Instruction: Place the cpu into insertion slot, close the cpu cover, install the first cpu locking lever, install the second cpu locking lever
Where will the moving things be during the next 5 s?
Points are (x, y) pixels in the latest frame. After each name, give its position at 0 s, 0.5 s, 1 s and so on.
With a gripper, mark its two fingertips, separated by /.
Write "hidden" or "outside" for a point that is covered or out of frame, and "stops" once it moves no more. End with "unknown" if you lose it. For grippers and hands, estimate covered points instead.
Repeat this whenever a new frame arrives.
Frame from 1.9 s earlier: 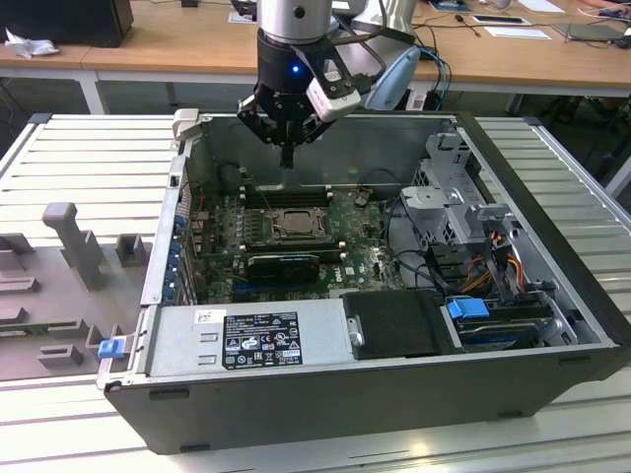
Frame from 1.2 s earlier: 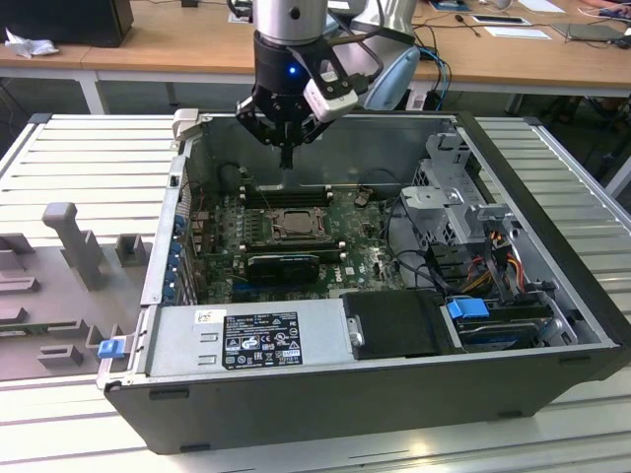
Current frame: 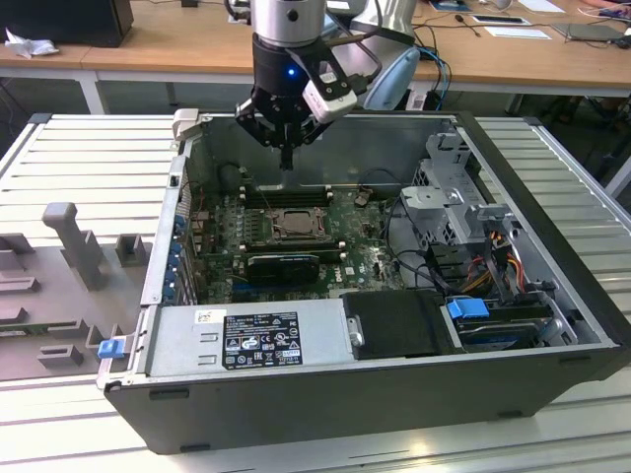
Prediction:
metal cpu locking lever: (263, 196) (263, 196) (263, 196) (263, 196) (263, 196) (263, 196) (263, 196) (263, 196) (270, 197) (278, 199) (285, 200)
gripper: (287, 168)/(286, 168) (287, 170)/(286, 170) (280, 175)/(280, 176) (274, 181)/(274, 181) (261, 187)/(260, 187) (255, 189)/(255, 189) (248, 195)/(248, 195) (247, 191)/(247, 191) (247, 186)/(247, 186) (252, 185)/(251, 185) (270, 186)/(269, 186)

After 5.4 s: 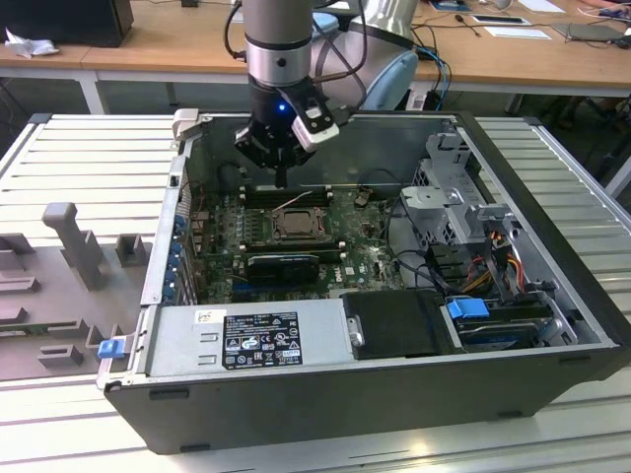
gripper: (281, 186)/(281, 186) (282, 184)/(282, 184) (288, 191)/(287, 191) (295, 195)/(295, 195) (298, 195)/(297, 195) (301, 197)/(301, 197) (303, 198)/(303, 198) (304, 201)/(304, 201) stops

